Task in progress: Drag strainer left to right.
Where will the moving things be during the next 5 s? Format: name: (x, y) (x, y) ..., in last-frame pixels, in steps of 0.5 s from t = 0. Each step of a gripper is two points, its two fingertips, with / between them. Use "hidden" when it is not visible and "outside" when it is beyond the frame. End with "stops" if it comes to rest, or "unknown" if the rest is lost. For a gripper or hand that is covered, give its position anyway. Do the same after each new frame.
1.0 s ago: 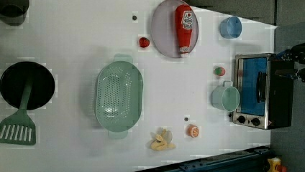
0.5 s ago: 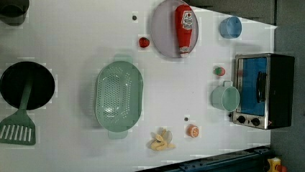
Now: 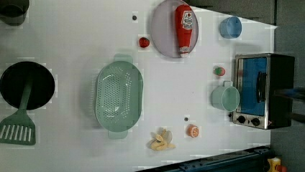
green oval strainer: (118, 96) (118, 96) (118, 96) (120, 96) (134, 97) (137, 96) (143, 94) (163, 87) (184, 84) (195, 85) (203, 86)
black robot gripper: (274, 94)/(288, 115) (180, 99)/(198, 119) (133, 99)/(145, 122) (122, 96)/(128, 120) (132, 88)/(136, 110) (137, 85)/(139, 107) (147, 87)/(149, 109) (166, 82)/(167, 103) (185, 80)/(186, 99) (197, 80)/(198, 98) (203, 83)/(207, 101)

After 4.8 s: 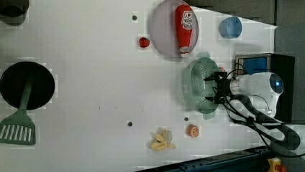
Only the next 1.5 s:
black robot gripper: (203, 80)/(205, 98) (204, 87)/(211, 104) (242, 72)/(252, 92) (280, 87)/(292, 110)

